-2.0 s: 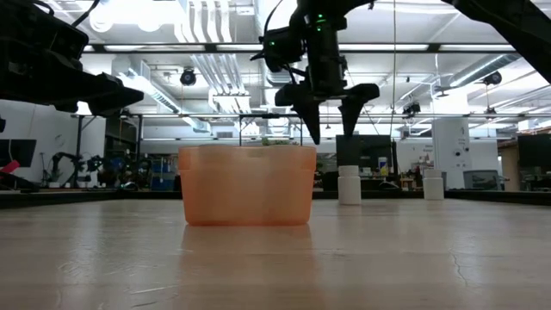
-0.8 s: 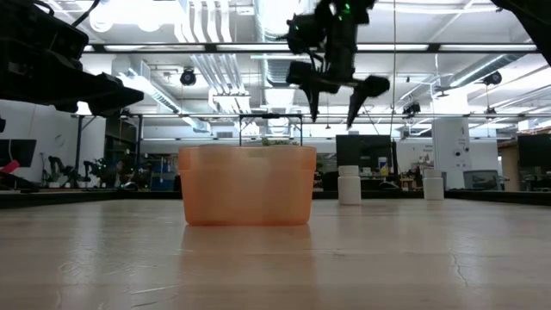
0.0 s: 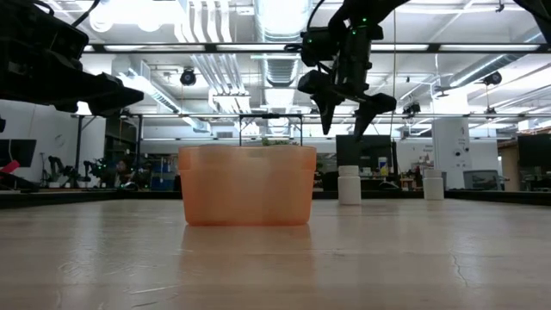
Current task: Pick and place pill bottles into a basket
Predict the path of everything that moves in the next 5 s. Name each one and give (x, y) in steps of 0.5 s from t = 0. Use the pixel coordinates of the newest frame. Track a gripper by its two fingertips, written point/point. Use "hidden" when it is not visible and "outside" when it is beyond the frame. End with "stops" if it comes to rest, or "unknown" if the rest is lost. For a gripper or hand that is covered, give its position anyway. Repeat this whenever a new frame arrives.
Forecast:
white pill bottle: (349, 185) (349, 185) (349, 185) (349, 185) (349, 185) (349, 185) (348, 185) (341, 172) (326, 145) (303, 109) (283, 110)
right gripper: (325, 134)/(356, 141) (324, 137)/(355, 144) (327, 154)/(358, 158) (331, 166)/(361, 167) (335, 171)/(362, 170) (337, 171)/(361, 171) (339, 171)/(359, 171) (333, 156)/(352, 156) (318, 126)/(338, 129) (296, 87)/(319, 95) (277, 84)/(300, 96)

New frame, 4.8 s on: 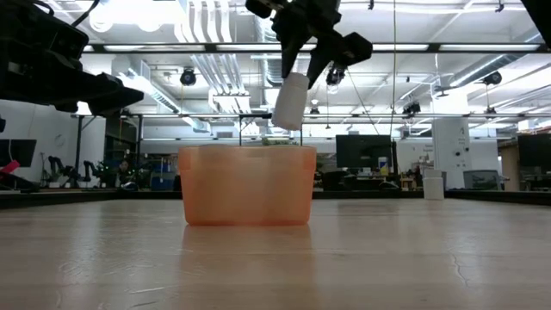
white pill bottle: (291, 102) (270, 122) (274, 138) (257, 130) (247, 134) (241, 150) (241, 167) (242, 175) hidden hidden hidden
right gripper: (285, 77)/(308, 89) (264, 95)/(288, 106) (264, 111)/(288, 116) (251, 102)/(273, 110) (245, 106)/(263, 115) (241, 123)/(257, 129) (240, 140)/(255, 144) (239, 147)/(255, 150) (244, 155)/(260, 157) (241, 156)/(261, 158) (238, 155)/(261, 158)

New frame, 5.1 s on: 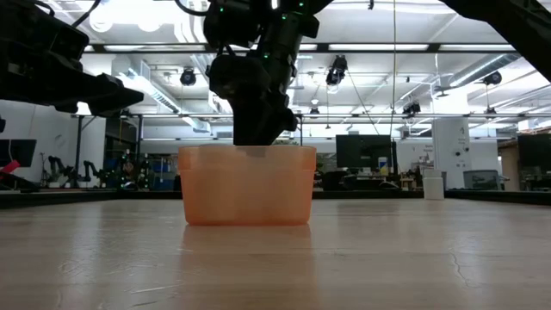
right gripper: (238, 155)/(261, 158) (231, 146)/(249, 151) (265, 131)/(284, 133) (293, 116)/(316, 116) (305, 102)/(331, 102) (362, 118)/(389, 116) (411, 131)/(435, 132) (423, 147)/(445, 147) (422, 153)/(442, 153) (420, 157)/(439, 156) (419, 166)/(439, 163)

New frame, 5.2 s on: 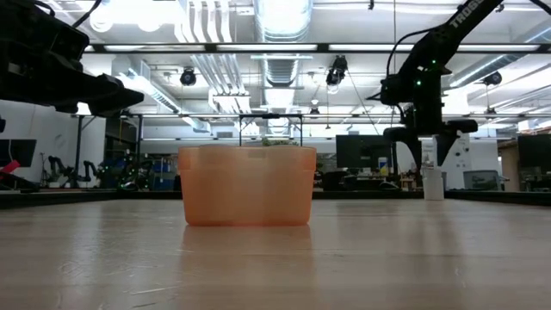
right gripper: (419, 169)/(439, 166) (412, 161)/(433, 159) (404, 154)/(426, 152) (409, 146)/(432, 143) (422, 139)/(445, 133) (414, 134)/(434, 130) (421, 150)/(443, 145) (421, 165)/(441, 159) (422, 170)/(441, 164) (425, 170)/(445, 165) (423, 173)/(447, 167)

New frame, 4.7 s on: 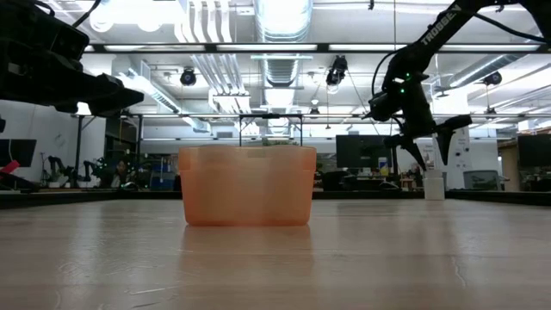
white pill bottle: (434, 185) (434, 185) (434, 185) (433, 184) (423, 184) (392, 175) (347, 141) (316, 97) (294, 97) (287, 120) (271, 131)
right gripper: (425, 171)/(446, 165) (421, 174)/(448, 168) (422, 176)/(443, 172) (422, 177)/(440, 173) (413, 176)/(430, 172) (381, 166)/(400, 163) (339, 128)/(360, 128) (309, 81)/(332, 89) (285, 79)/(309, 86) (277, 100)/(299, 102) (262, 109)/(285, 111)

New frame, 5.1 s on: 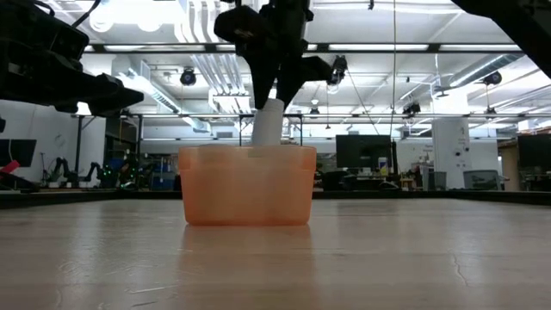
white pill bottle: (268, 132) (271, 159) (273, 175) hidden hidden hidden hidden hidden hidden hidden hidden
right gripper: (259, 109)/(282, 112) (261, 135)/(284, 134) (265, 154)/(286, 151) (262, 154)/(283, 152) (249, 140)/(271, 142) (235, 126)/(259, 132) (219, 111)/(242, 122) (197, 96)/(219, 109) outside outside outside

